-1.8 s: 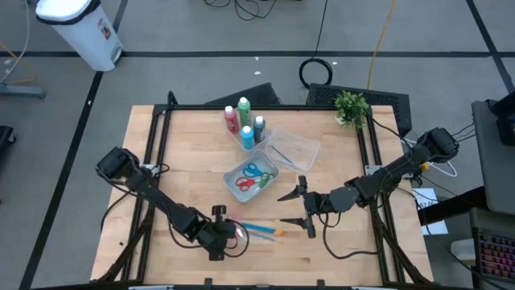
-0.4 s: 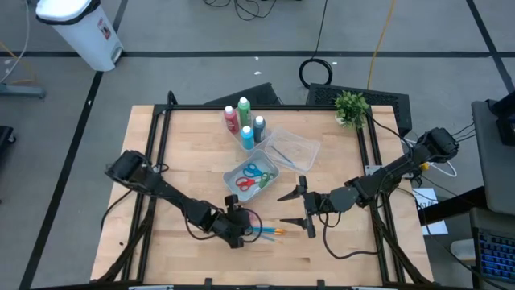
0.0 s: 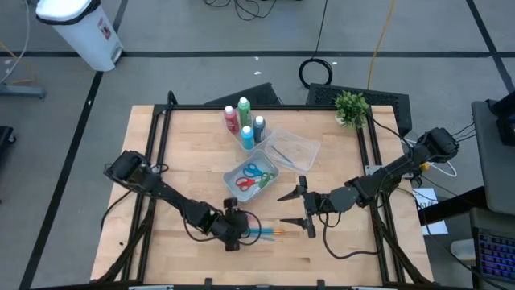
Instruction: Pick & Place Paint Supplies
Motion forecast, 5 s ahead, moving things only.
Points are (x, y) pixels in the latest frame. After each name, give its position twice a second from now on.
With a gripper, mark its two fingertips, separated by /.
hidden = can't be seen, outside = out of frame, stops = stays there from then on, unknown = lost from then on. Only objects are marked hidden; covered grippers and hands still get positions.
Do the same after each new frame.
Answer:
pink-handled scissors: hidden (229, 239) (229, 238) (229, 237) (229, 236) (229, 234) (231, 233) (228, 231) (223, 229) (220, 225) (229, 206)
blue paintbrush: (261, 234) (260, 245) stops
robot's left gripper: (241, 220)/(241, 230) (232, 229)/(231, 239) (230, 228)/(230, 238) (230, 228)/(231, 238) (230, 227)/(231, 237) (234, 218)/(234, 228) (231, 217)/(231, 227) (227, 218)/(227, 226) (226, 221)/(226, 222) (228, 217)/(228, 217) (244, 196)/(244, 196)

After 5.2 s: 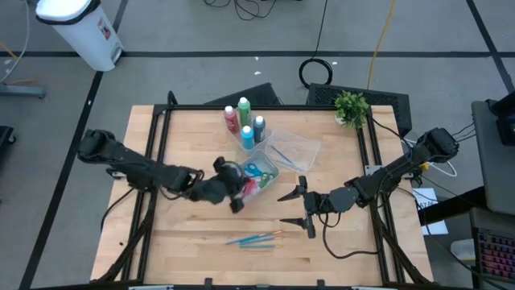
pink-handled scissors: (243, 189) (250, 181) (254, 176) stops
robot's left gripper: (250, 180)/(250, 180) (253, 168)/(253, 168) (251, 167)/(254, 172) (243, 182)/(244, 193) (229, 194)/(229, 208) (227, 207)/(225, 219) (224, 210)/(219, 223) (209, 235)/(198, 246) (188, 250)/(174, 258) (189, 251)/(175, 258) (196, 247)/(183, 255)
robot's right gripper: (280, 219)/(278, 201) (280, 220)/(278, 201) (280, 220)/(278, 201) (280, 220)/(278, 201) (280, 220)/(278, 202) (280, 219)/(278, 201) (280, 218)/(278, 200) (280, 218)/(278, 200) (280, 218)/(278, 200) (280, 218)/(278, 200) (294, 249)/(283, 231)

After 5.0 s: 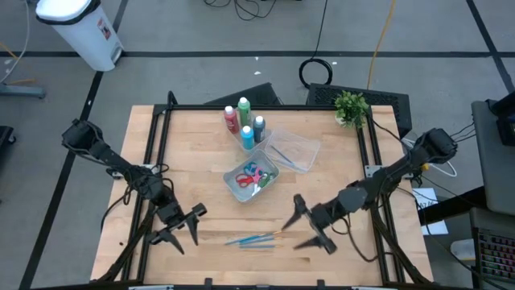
robot's left gripper: (196, 247)/(183, 255) (198, 246)/(185, 255) (201, 244)/(189, 253) (205, 240)/(193, 251) (205, 240)/(193, 251) (205, 240)/(193, 251) (205, 240)/(193, 251) (205, 241)/(192, 251) (223, 223)/(215, 235) (240, 246)/(234, 259) (237, 234)/(236, 246)
robot's right gripper: (294, 249)/(283, 231) (306, 265)/(291, 247) outside/(336, 288) outside outside outside (335, 288)/(335, 288) (334, 287)/(334, 287) (297, 254)/(295, 251) (298, 258)/(292, 248) (294, 252)/(289, 241)

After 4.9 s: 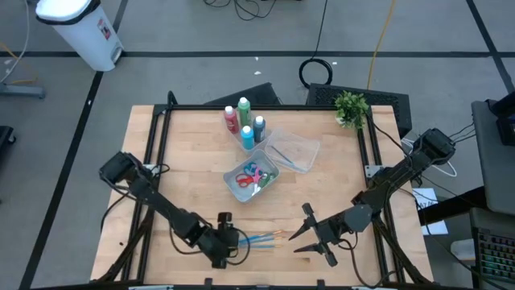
thin blue paintbrush: (253, 240) (251, 240) (249, 241) (248, 239) (244, 235) (240, 221) (243, 198) (248, 188) (251, 192) (258, 198) (262, 200)
blue paintbrush: (260, 236) (261, 241) (263, 246) stops
blue paintbrush: (261, 240) (261, 244) (261, 249) (259, 270) (260, 277) stops
blue paintbrush: (260, 246) (260, 249) (260, 251) (257, 272) (257, 278) stops
robot's left gripper: (239, 237)/(238, 249) (234, 234)/(233, 246) (231, 237)/(231, 239) (231, 235)/(231, 236) (233, 233)/(233, 233) (236, 222)/(236, 222) (245, 190)/(245, 190) (248, 182)/(248, 182) (254, 192)/(254, 192) (255, 198)/(255, 198) (256, 201)/(256, 201)
robot's right gripper: (294, 252)/(289, 241) (294, 252)/(289, 241) (294, 251)/(289, 241) (294, 251)/(289, 241) (294, 251)/(289, 241) (294, 251)/(289, 241) (293, 251)/(289, 241) (291, 245)/(288, 236) (280, 194)/(283, 186) (277, 196)/(279, 188) (275, 198)/(277, 190)

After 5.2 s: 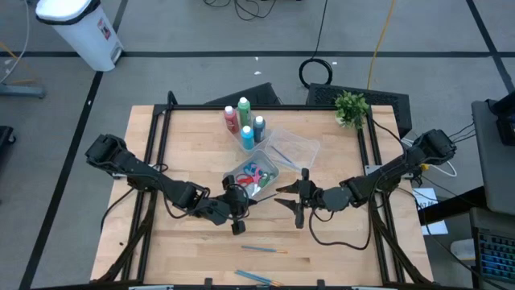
thin blue paintbrush: (262, 200) (262, 200) (262, 200) (263, 196) (279, 174) (303, 153) (305, 162) (299, 160) (285, 154) stops
robot's left gripper: (256, 202)/(256, 202) (256, 202)/(256, 202) (256, 202)/(256, 202) (255, 203)/(256, 209) (250, 198)/(252, 215) (248, 198)/(251, 214) (248, 197)/(251, 214) (249, 197)/(251, 213) (248, 197)/(251, 213) (248, 219)/(247, 235) (237, 263)/(229, 277)
robot's right gripper: (275, 199)/(276, 191) (274, 197)/(276, 191) (275, 195)/(275, 194) (275, 194)/(275, 194) (286, 161)/(286, 161) (310, 149)/(310, 149) (313, 153)/(313, 153) (303, 154)/(307, 149) (292, 154)/(296, 147) (282, 187)/(281, 177) (285, 206)/(282, 195)

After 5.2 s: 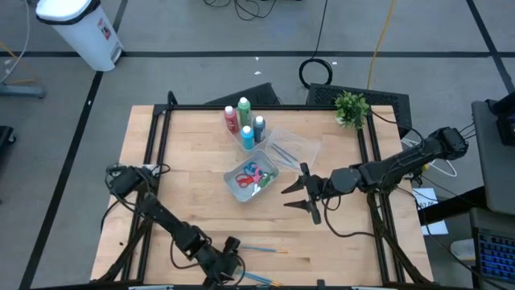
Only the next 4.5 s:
blue paintbrush: (264, 250) (265, 247) (267, 244) (268, 245) (270, 246) (272, 247) (274, 220) (273, 210) stops
blue paintbrush: (260, 278) (266, 265) (272, 256) (275, 257) (278, 259) (276, 251) (280, 221) (281, 210) (282, 211) (293, 217)
blue paintbrush: (257, 279) (262, 270) (265, 264) (265, 264) (266, 265) (270, 254) (276, 224) (277, 216) (278, 217) (271, 236)
robot's left gripper: (241, 265)/(234, 279) (248, 241)/(246, 255) (252, 227)/(253, 241) (254, 252)/(247, 266) (257, 264)/(256, 265) (271, 260)/(270, 261) (279, 241)/(278, 242) (275, 253)/(275, 255) (266, 255)/(266, 257) (265, 254)/(264, 256)
robot's right gripper: (284, 204)/(282, 193) (284, 204)/(282, 193) (284, 204)/(282, 193) (284, 204)/(282, 194) (284, 204)/(282, 194) (284, 204)/(282, 194) (285, 205)/(283, 194) (287, 207)/(288, 198) stops

